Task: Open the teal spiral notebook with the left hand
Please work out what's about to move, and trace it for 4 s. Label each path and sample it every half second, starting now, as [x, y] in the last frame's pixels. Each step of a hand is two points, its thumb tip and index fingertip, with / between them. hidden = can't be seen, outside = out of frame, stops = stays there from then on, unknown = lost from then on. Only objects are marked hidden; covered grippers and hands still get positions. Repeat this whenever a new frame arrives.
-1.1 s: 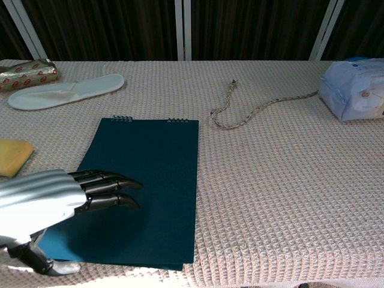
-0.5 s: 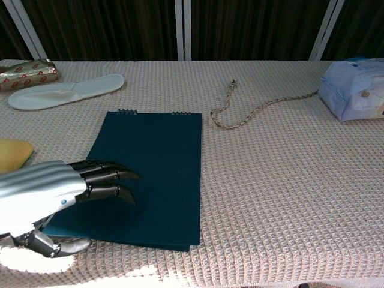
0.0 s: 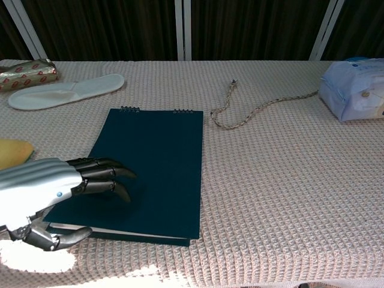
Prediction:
teal spiral notebook: [139, 173] [143, 161] [148, 151] [144, 156] [129, 181] [111, 198] [116, 172] [120, 159] [119, 175]
five-fingered robot hand: [91, 230]/[130, 202] [95, 203]/[124, 179] [95, 171]/[110, 158] [103, 172]/[115, 161] [80, 176]/[86, 174] [68, 139]/[73, 136] [123, 59]/[124, 52] [134, 11]/[136, 6] [158, 4]/[163, 0]

